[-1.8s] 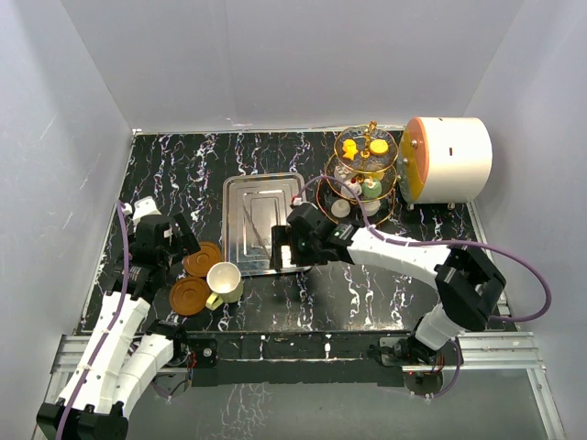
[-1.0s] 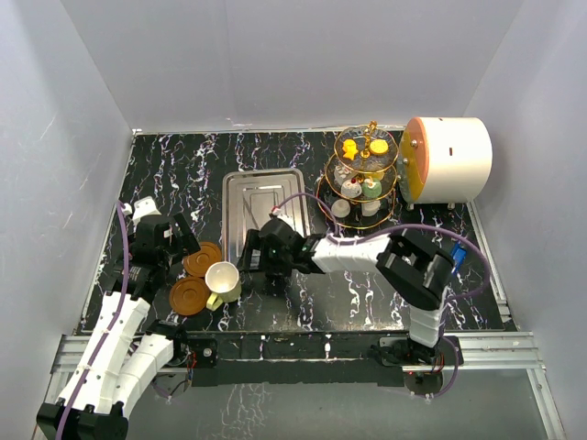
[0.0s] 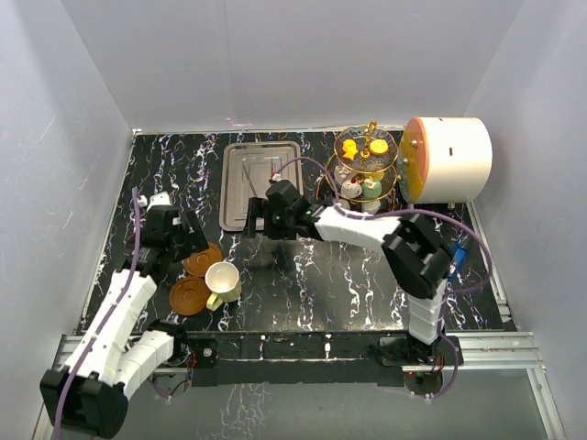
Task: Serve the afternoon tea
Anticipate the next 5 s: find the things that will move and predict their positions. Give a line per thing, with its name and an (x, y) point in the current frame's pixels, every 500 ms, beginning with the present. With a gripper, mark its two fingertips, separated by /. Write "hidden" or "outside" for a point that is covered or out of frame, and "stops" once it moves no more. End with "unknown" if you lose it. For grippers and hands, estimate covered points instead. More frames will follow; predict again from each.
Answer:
brown wooden saucer: (202, 259) (202, 259) (211, 260) (235, 261) (260, 262) (285, 263) (293, 263) (293, 263) (306, 266) (336, 269) (361, 270)
robot's left gripper: (169, 252)/(202, 240) (200, 246)/(229, 234) (204, 259)/(233, 246) (229, 251)/(259, 246) (267, 262)/(296, 262) (297, 263)/(327, 268) (251, 222)/(285, 221) (193, 242)/(228, 233) (187, 251)/(222, 240) (190, 255)/(224, 246) (194, 254)/(228, 246)
robot's right gripper: (244, 234)/(272, 236) (263, 228)/(292, 230) (274, 214)/(305, 217) (290, 202)/(322, 208) (325, 199)/(358, 211) (341, 207)/(375, 221) (317, 229)/(347, 238) (276, 259)/(304, 264) (272, 259)/(301, 263) (328, 264)/(360, 269) (336, 262)/(369, 264)

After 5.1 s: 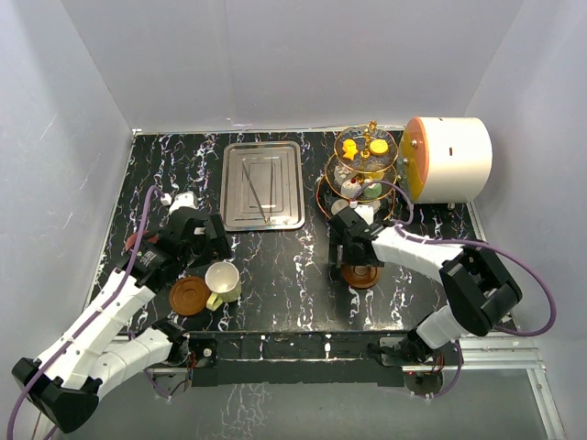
pale yellow-green mug: (223, 283) (223, 283) (223, 283) (224, 283) (226, 283) (229, 282) (231, 281) (230, 281) (238, 279) (256, 275) (268, 271)
robot's left gripper: (194, 254)/(229, 246) (198, 259)/(232, 252) (200, 260)/(234, 254) (203, 272)/(236, 262) (208, 288)/(238, 273) (225, 296)/(250, 277) (192, 271)/(224, 255) (181, 250)/(217, 241) (174, 240)/(210, 234) stops
robot's right gripper: (338, 260)/(371, 262) (340, 254)/(372, 257) (323, 249)/(351, 255) (286, 284)/(316, 283) (239, 305)/(271, 296) (237, 294)/(267, 288) (231, 304)/(258, 293) (230, 296)/(253, 287) (229, 295)/(241, 289) (252, 288)/(257, 286) (272, 288)/(281, 284)

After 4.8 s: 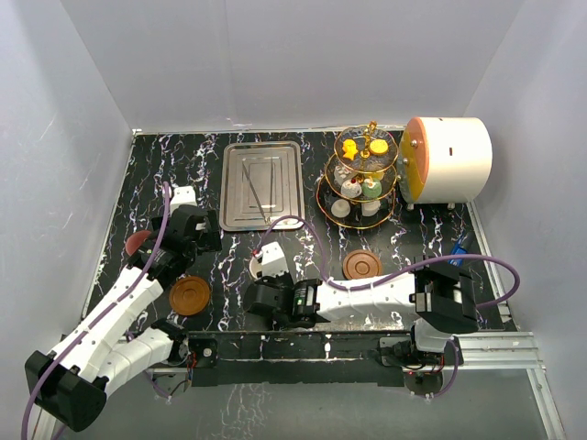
pale yellow-green mug: (267, 273) (269, 267) (278, 261) (309, 257) (329, 256) (348, 254) (366, 253) (367, 254) stops
robot's right gripper: (272, 288)/(278, 285) (270, 283)/(281, 279) (279, 279)/(284, 277) (314, 277)/(320, 276) (354, 272)/(360, 272) (365, 271)/(371, 271) (364, 270)/(370, 270) (363, 270)/(370, 270) (366, 269)/(373, 270) (367, 272)/(373, 273) (362, 272)/(373, 274)

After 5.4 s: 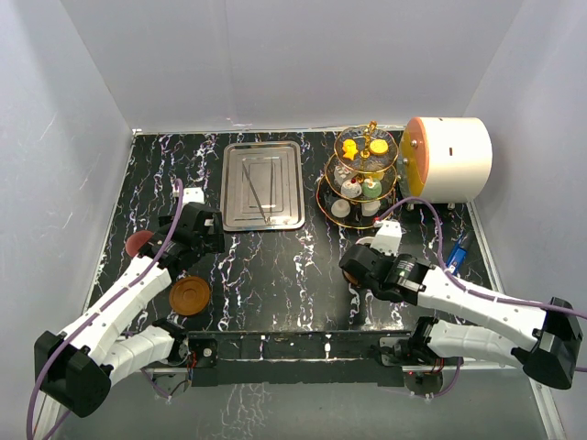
robot's left gripper: (178, 243)/(213, 240) (178, 243)/(213, 240) (178, 243)/(213, 241) (178, 244)/(214, 241) (179, 244)/(214, 241) (179, 244)/(214, 242) (179, 244)/(214, 242) (179, 244)/(214, 242) (179, 244)/(214, 242) (179, 244)/(214, 242) (191, 260)/(224, 252)
robot's right gripper: (365, 271)/(372, 272) (370, 269)/(376, 270) (363, 268)/(370, 269) (361, 270)/(375, 272) (366, 273)/(379, 276) (369, 274)/(380, 278) (366, 268)/(373, 269) (369, 270)/(375, 270) (366, 271)/(375, 272) (360, 263)/(383, 267) (344, 234)/(376, 238)

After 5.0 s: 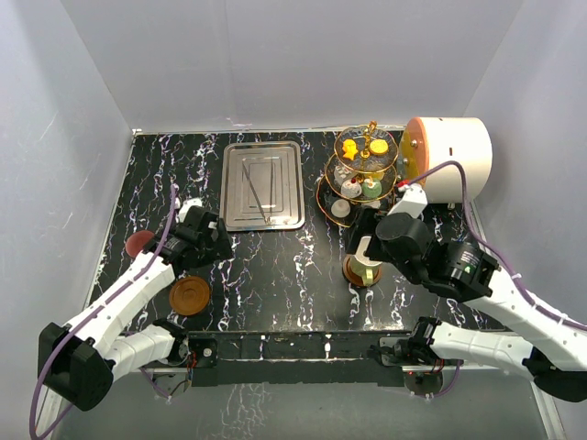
brown wooden saucer: (190, 295) (190, 295) (190, 296) (210, 288) (269, 267) (294, 269) (294, 269) stops
robot's left gripper: (191, 261)/(225, 252) (194, 293)/(224, 277) (203, 288)/(233, 273) (217, 281)/(246, 270) (285, 260)/(315, 256) (309, 267)/(338, 263) (299, 253)/(331, 252) (253, 265)/(284, 257) (269, 275)/(297, 266) (276, 268)/(303, 258) (199, 214)/(231, 200)
robot's right gripper: (343, 233)/(375, 237) (308, 233)/(344, 230) (305, 231)/(341, 227) (312, 228)/(348, 226) (325, 224)/(363, 224) (333, 223)/(371, 225) (333, 223)/(371, 225) (324, 226)/(360, 227) (319, 227)/(356, 227) (317, 228)/(353, 228) (311, 228)/(347, 226)

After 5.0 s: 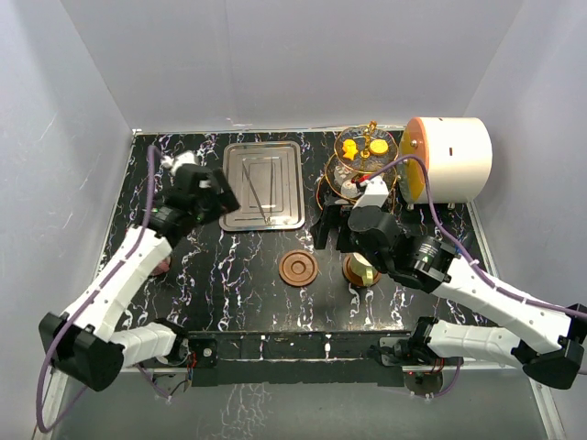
pink mug: (148, 253) (148, 253) (148, 253) (148, 253) (148, 253) (146, 253) (149, 255) (185, 261) (241, 271) (246, 272) (246, 273)
robot's left gripper: (205, 216)/(237, 202) (113, 238)/(143, 214) (113, 246)/(139, 221) (117, 250)/(141, 224) (118, 250)/(142, 224) (119, 249)/(143, 223) (120, 249)/(143, 223) (127, 241)/(151, 215) (158, 244)/(177, 221) (175, 245)/(195, 226) (177, 246)/(197, 227)
robot's right gripper: (312, 227)/(348, 226) (290, 238)/(323, 228) (247, 252)/(271, 237) (187, 277)/(205, 254) (157, 273)/(173, 251) (150, 268)/(158, 256) (158, 264)/(162, 259) (196, 269)/(201, 264) (252, 282)/(257, 277) (258, 286)/(266, 278) (245, 290)/(264, 275)

